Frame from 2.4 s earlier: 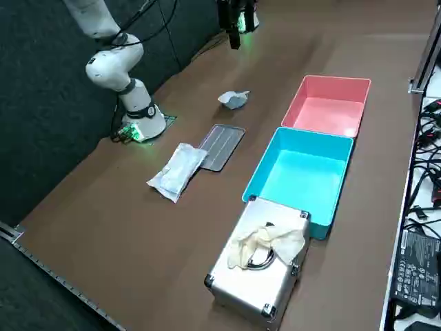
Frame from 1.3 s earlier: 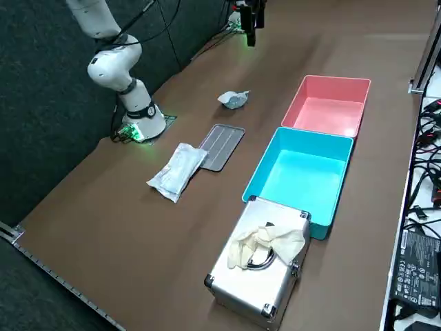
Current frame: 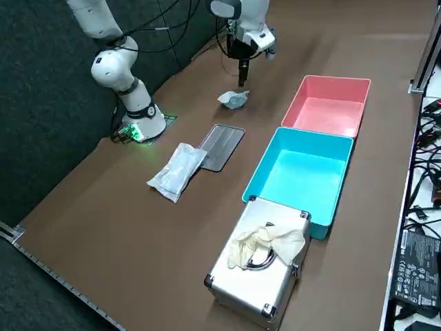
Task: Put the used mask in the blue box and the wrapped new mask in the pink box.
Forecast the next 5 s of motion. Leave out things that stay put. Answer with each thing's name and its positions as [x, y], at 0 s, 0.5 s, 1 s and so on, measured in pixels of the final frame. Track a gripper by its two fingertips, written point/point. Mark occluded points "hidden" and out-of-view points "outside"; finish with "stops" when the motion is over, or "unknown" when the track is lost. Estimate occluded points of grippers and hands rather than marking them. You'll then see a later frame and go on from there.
crumpled light blue mask: [234, 99] [234, 99] [234, 100] [234, 100] [234, 100] [248, 90] [262, 81] [288, 76] [302, 93] [301, 131] [301, 169]
black robot gripper: [241, 85]/[245, 78] [236, 92]/[240, 85] [234, 97]/[239, 90] [233, 101]/[237, 95] [232, 105]/[236, 100] [243, 92]/[246, 88] [254, 79]/[256, 76] [275, 74]/[277, 71] [286, 92]/[288, 88] [285, 130]/[289, 126] [285, 169]/[290, 163]

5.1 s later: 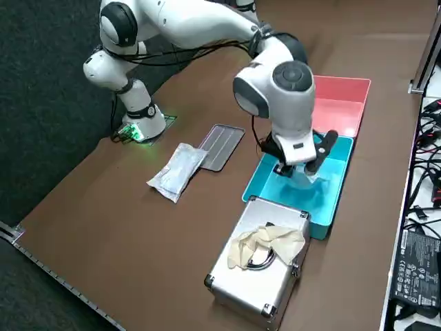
black robot gripper: [285, 175]/[290, 170] [278, 177]/[293, 159] [264, 141]/[278, 124] [249, 113]/[262, 97] [228, 123]/[239, 110] [206, 133]/[216, 122] [188, 142]/[196, 133] [188, 148]/[196, 138] [188, 153]/[196, 143] [187, 157]/[196, 148] [187, 156]/[193, 151]

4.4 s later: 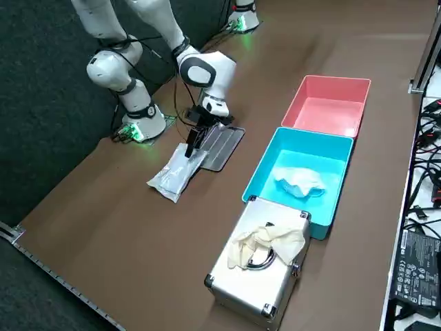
plastic-wrapped mask: [178, 172] [177, 172] [175, 172] [187, 156] [215, 117] [245, 102] [274, 100] [302, 99] [310, 105] [311, 111] [315, 115]
black robot gripper: [187, 157]/[196, 148] [187, 157]/[193, 150] [187, 156]/[190, 153] [190, 136]/[192, 133] [215, 94]/[218, 90] [244, 80]/[246, 77] [272, 82]/[274, 79] [299, 84]/[302, 81] [308, 92]/[310, 88] [309, 91]/[314, 85] [313, 79]/[323, 68]

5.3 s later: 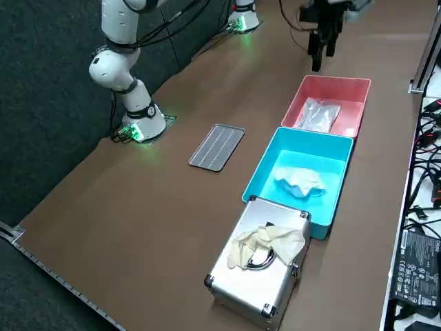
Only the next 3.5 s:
black robot gripper: [316, 70]/[330, 56] [294, 60]/[308, 44] [272, 55]/[286, 38] [252, 53]/[267, 36] [233, 52]/[249, 35] [224, 50]/[240, 34] stops

